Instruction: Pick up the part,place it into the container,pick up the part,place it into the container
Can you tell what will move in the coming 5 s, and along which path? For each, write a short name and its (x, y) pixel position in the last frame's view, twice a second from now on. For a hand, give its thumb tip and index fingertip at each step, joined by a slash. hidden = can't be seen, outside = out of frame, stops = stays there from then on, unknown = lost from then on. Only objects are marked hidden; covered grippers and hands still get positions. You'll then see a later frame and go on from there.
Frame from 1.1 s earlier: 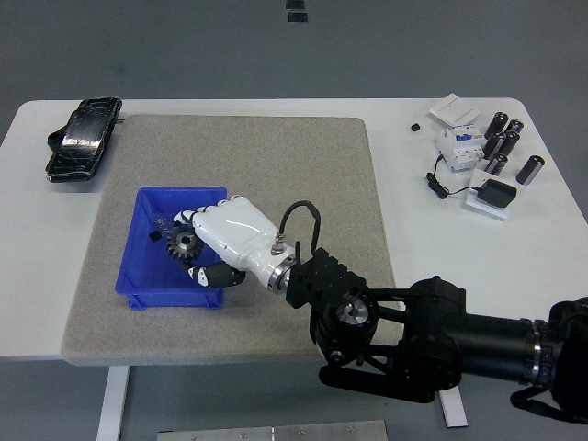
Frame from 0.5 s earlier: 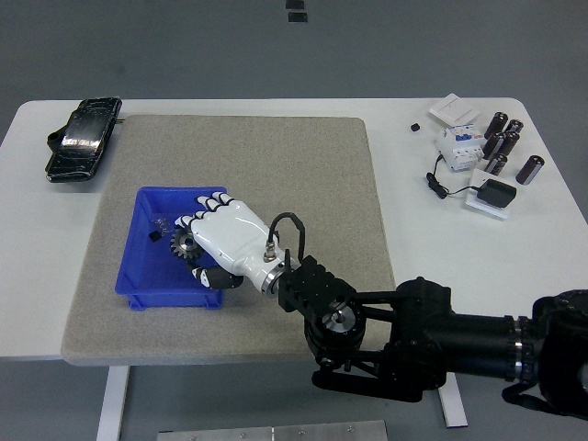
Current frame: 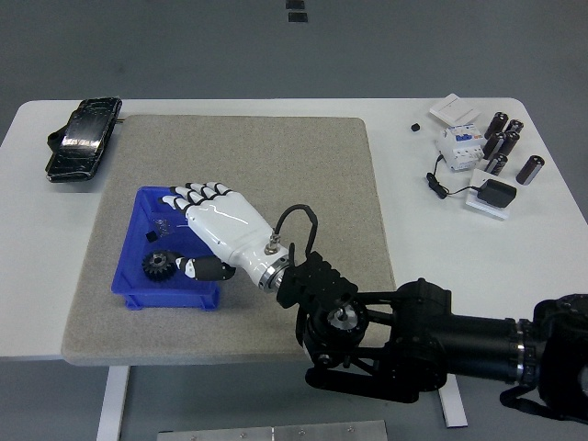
small black gear: hidden hidden (272, 239) (272, 239) (272, 239) (270, 239) (220, 210) (172, 229) (199, 278) stops
white and black robot hand: (175, 262)/(160, 199) (213, 233)/(209, 186) (243, 250)/(241, 211) (255, 253)/(254, 220) (269, 248)/(267, 225) (267, 249)/(264, 228) (220, 223)/(213, 198) (174, 242)/(164, 216) (178, 264)/(165, 221) (188, 202)/(191, 145) (319, 136)/(330, 100)

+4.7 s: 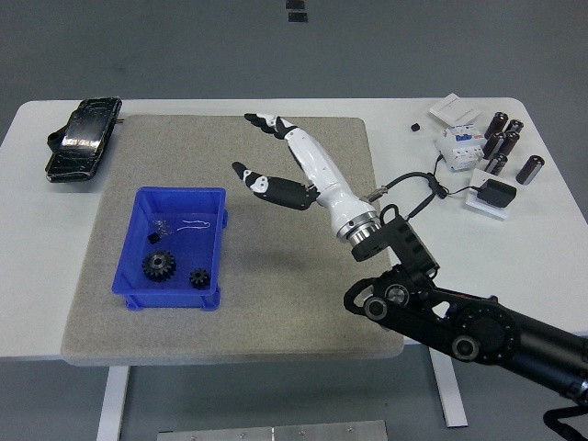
white and black robot hand: (234, 165)/(245, 116) (375, 117)/(387, 90) (442, 107)/(453, 89) (459, 115)/(467, 94) (466, 122)/(471, 95) (474, 128)/(475, 94) (481, 130)/(481, 93) (485, 130)/(485, 92) (489, 130)/(489, 92) (488, 132)/(489, 94) (478, 136)/(476, 100)

